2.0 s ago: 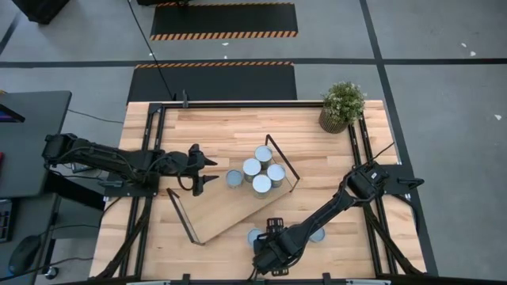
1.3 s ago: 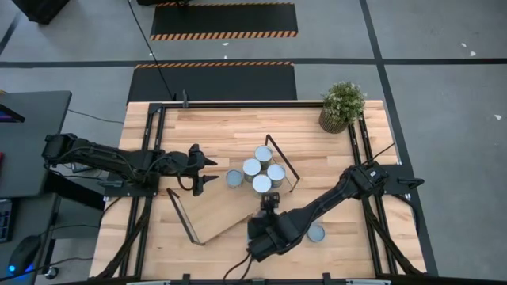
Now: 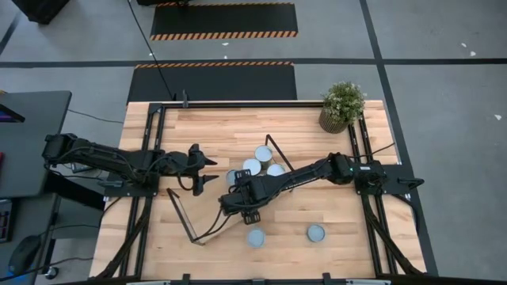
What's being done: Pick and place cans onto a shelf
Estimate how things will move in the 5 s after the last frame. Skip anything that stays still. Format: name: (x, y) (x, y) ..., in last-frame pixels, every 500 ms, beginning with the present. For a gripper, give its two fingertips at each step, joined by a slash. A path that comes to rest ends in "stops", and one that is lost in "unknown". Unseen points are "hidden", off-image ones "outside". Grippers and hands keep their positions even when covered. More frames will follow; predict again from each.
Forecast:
robot's right gripper: (244, 205)/(240, 187) (244, 204)/(241, 186) (244, 209)/(239, 189) (278, 235)/(276, 213) (296, 238)/(298, 218) (301, 242)/(304, 220) (294, 237)/(294, 214) (308, 240)/(309, 218) (315, 241)/(316, 220) (286, 242)/(287, 220) (263, 246)/(260, 223)

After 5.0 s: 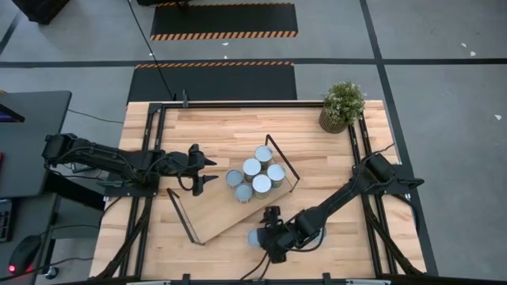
short tin can: (256, 237) (256, 237) (254, 237) (247, 231) (233, 215) (229, 205) stops
robot's right gripper: (263, 246)/(260, 223) (253, 250)/(251, 229) (251, 245)/(249, 228) (242, 246)/(240, 227) (225, 226)/(224, 208) (223, 214)/(221, 196) (226, 213)/(223, 196) (226, 214)/(223, 196) (225, 211)/(223, 191) (224, 213)/(222, 190) (234, 223)/(229, 200)

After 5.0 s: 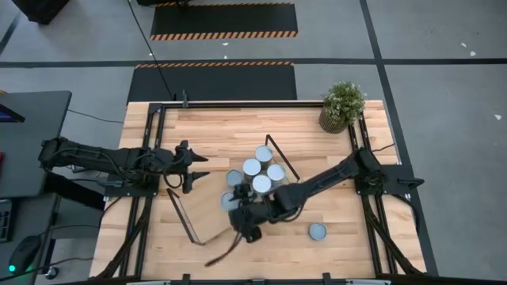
teal tin can: (318, 231) (318, 231) (318, 231) hidden hidden hidden hidden hidden hidden (247, 187) (238, 181)
robot's left gripper: (208, 160)/(210, 172) (208, 160)/(210, 172) (208, 160)/(210, 172) (208, 160)/(210, 172) (208, 160)/(210, 172) (208, 160)/(210, 172) (209, 159)/(210, 172) (209, 159)/(211, 172) (212, 160)/(212, 174) (211, 171)/(207, 186) (205, 175)/(202, 191)
robot's right gripper: (234, 223)/(229, 200) (283, 233)/(282, 211) (302, 244)/(303, 223) (313, 241)/(315, 221) (317, 242)/(318, 223) (310, 234)/(310, 217) (288, 237)/(289, 219) (260, 235)/(260, 215) (251, 218)/(250, 199) (247, 197)/(247, 178) (238, 192)/(237, 172)

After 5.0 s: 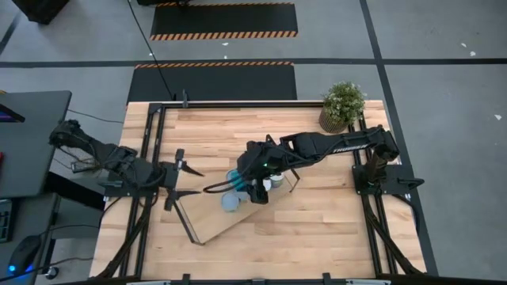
teal tin can: (238, 181) (225, 190) (211, 198) (205, 204) (209, 205) stops
robot's left gripper: (205, 175)/(202, 191) (190, 193)/(185, 209) (187, 195)/(183, 210) (187, 195)/(183, 210) (187, 195)/(183, 210) (187, 194)/(183, 209) (193, 185)/(193, 200) (202, 184)/(203, 197) (204, 171)/(208, 182) (212, 181)/(219, 190) (206, 192)/(217, 198)
robot's right gripper: (238, 192)/(237, 172) (216, 202)/(212, 182) (199, 213)/(193, 195) (210, 215)/(203, 198) (214, 217)/(206, 199) (213, 217)/(205, 198) (216, 214)/(208, 194) (227, 207)/(220, 186) (254, 189)/(250, 167) (285, 180)/(284, 157) (287, 180)/(286, 158)

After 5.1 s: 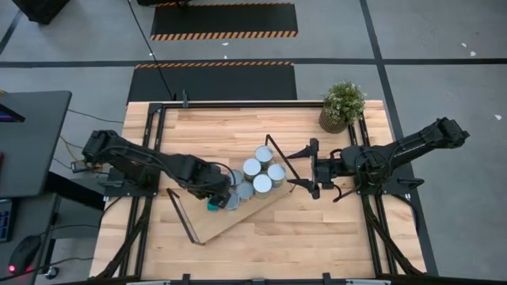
robot's left gripper: (206, 194)/(217, 200) (203, 198)/(215, 202) (207, 199)/(220, 203) (207, 201)/(219, 205) (209, 200)/(218, 204) (208, 201)/(216, 205) (204, 202)/(209, 208) (203, 198)/(208, 204) (204, 196)/(208, 201) (202, 196)/(206, 199) (204, 203)/(207, 204)

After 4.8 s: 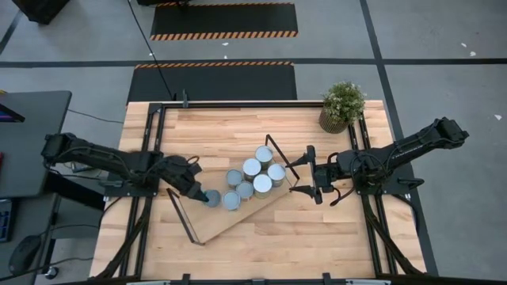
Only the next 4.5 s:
robot's left gripper: (206, 199)/(208, 200) (203, 204)/(207, 205) (198, 204)/(205, 206) (196, 206)/(204, 208) (198, 206)/(205, 208) (200, 204)/(206, 207) (197, 194)/(204, 200) (198, 190)/(207, 199) (204, 191)/(212, 202) (202, 187)/(210, 198)

